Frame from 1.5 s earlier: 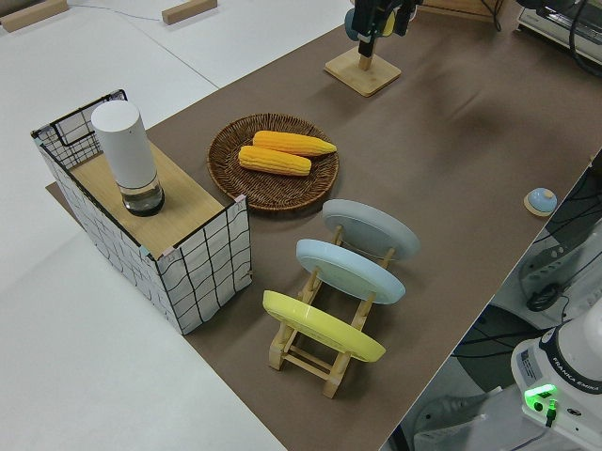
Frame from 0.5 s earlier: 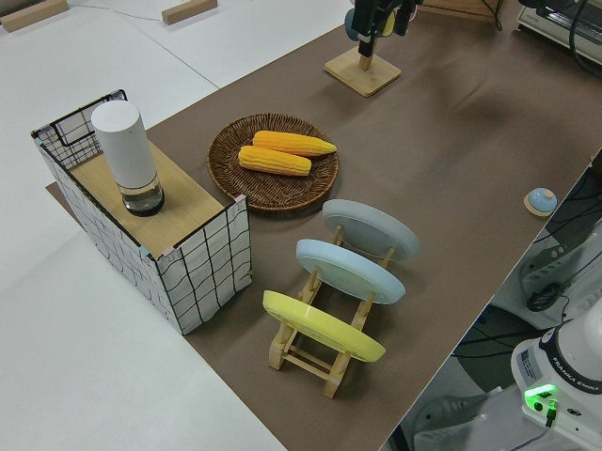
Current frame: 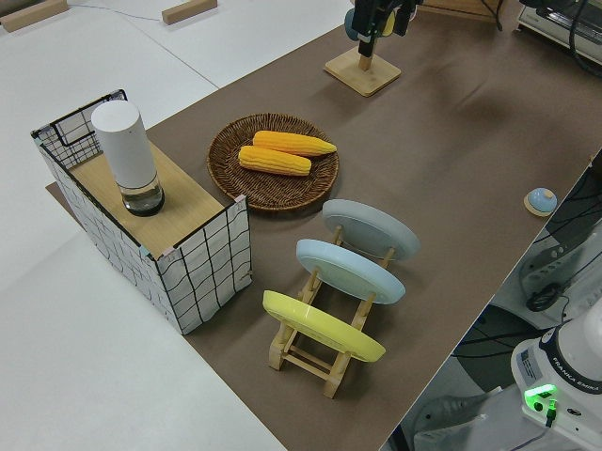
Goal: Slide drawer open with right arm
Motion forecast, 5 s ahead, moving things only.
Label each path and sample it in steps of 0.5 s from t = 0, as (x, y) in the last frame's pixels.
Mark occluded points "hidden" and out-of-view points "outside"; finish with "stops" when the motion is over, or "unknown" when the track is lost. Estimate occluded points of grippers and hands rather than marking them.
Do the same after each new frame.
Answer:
wooden drawer: hidden hidden hidden (467, 3) (472, 4) (478, 5) stops

